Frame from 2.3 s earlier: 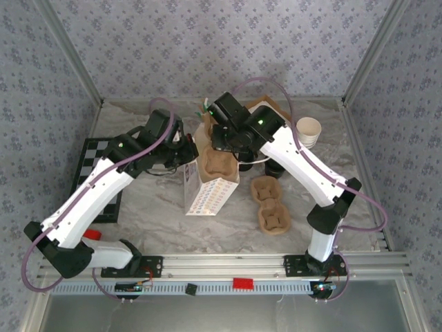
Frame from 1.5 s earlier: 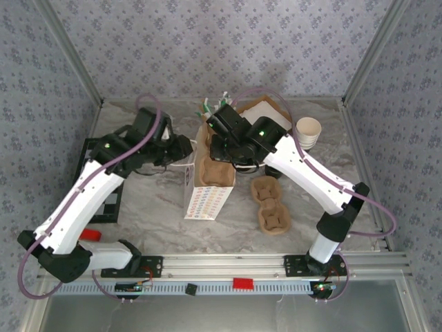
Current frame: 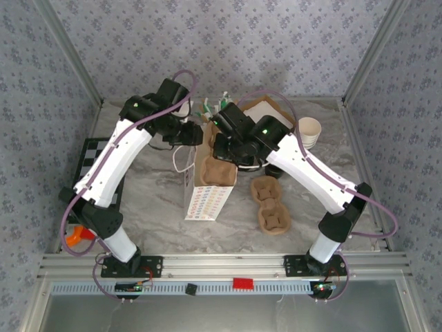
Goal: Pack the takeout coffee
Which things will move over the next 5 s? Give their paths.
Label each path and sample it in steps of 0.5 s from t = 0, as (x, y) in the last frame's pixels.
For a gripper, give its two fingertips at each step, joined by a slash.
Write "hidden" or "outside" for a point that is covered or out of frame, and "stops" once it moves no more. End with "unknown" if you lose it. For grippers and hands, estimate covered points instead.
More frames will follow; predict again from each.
brown pulp cup carrier: (217, 157) (216, 159) (214, 162) (211, 166) (209, 170) (208, 172) (208, 173) (208, 174) (205, 174) (208, 175) (214, 177)
robot's left gripper: (187, 141)/(197, 141) (194, 141)/(195, 141) (192, 136)/(192, 136) (193, 138)/(193, 138) (191, 141)/(191, 141) (179, 148)/(190, 146) (168, 156)/(185, 155) (177, 158)/(184, 157) (181, 156)/(182, 156) (189, 156)/(189, 156) (193, 158)/(193, 158)
robot's right gripper: (219, 154)/(224, 155) (216, 154)/(221, 156) (215, 154)/(219, 155) (215, 156)/(220, 158) (219, 157)/(224, 158) (219, 162)/(224, 162) (217, 164)/(222, 164) (218, 165)/(223, 165) (210, 163)/(215, 163) (210, 157)/(213, 157) (215, 162)/(215, 162)

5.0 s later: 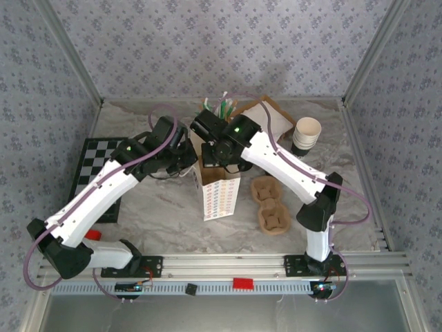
robot's right gripper: (215, 162)/(215, 162) (210, 163)/(211, 163) (215, 163)/(215, 163) (212, 166)/(212, 166) (212, 170)/(212, 170) (212, 176)/(212, 176) (211, 171)/(212, 171) (210, 177)/(210, 177) (209, 178)/(209, 178) (207, 172)/(207, 172) (207, 172)/(207, 172)

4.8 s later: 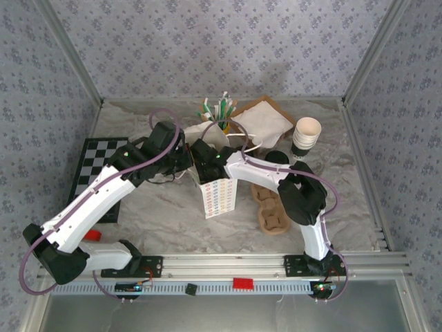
patterned white paper bag: (213, 168) (211, 166) (211, 165) (212, 158) (208, 150) (210, 148) (205, 156) stops
brown pulp cup carrier: hidden (212, 174) (212, 168) (211, 163) (204, 152) (210, 151) (202, 161) stops
robot's left gripper: (188, 158)/(188, 158) (189, 157)/(189, 157) (190, 155)/(190, 155) (190, 150)/(190, 150) (190, 141)/(190, 141) (187, 140)/(187, 140) (182, 147)/(185, 145) (173, 152)/(183, 147) (171, 156)/(185, 152) stops
robot's right gripper: (206, 175)/(206, 175) (205, 157)/(205, 157) (210, 150)/(210, 150) (222, 141)/(222, 141) (229, 138)/(229, 138) (235, 135)/(236, 135) (245, 135)/(245, 135) (252, 138)/(254, 138) (266, 141)/(272, 141) (280, 156)/(296, 158) (269, 159)/(290, 157)

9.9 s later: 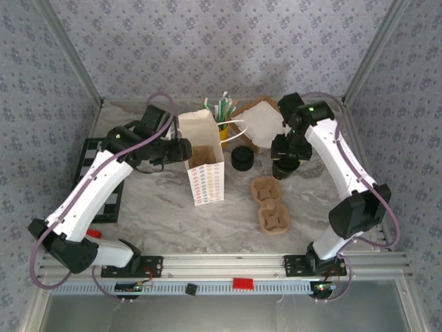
patterned white paper bag: (203, 157) (203, 157) (203, 157) (205, 156) (210, 158) (212, 158) (211, 160) (211, 163) (208, 167) stops
black lidded coffee cup: (285, 165) (277, 166) (248, 152) (238, 145) (226, 145) (219, 149) (214, 155) (213, 160) (211, 165) stops
robot's left gripper: (169, 156)/(186, 152) (176, 153)/(186, 151) (182, 149)/(186, 148) (185, 147)/(185, 147) (190, 148)/(190, 148) (193, 149)/(193, 149) (192, 150)/(192, 150) (189, 154)/(189, 154) (187, 155)/(187, 155) (187, 155)/(187, 155) (183, 157)/(184, 156)
robot's right gripper: (278, 158)/(296, 159) (272, 160)/(291, 159) (245, 147)/(264, 145) (238, 140)/(257, 139) (226, 139)/(244, 139) (215, 141)/(233, 142) (207, 149)/(225, 148) (205, 161)/(223, 158) (205, 171)/(222, 168) (205, 176)/(222, 173) (205, 179)/(221, 176)

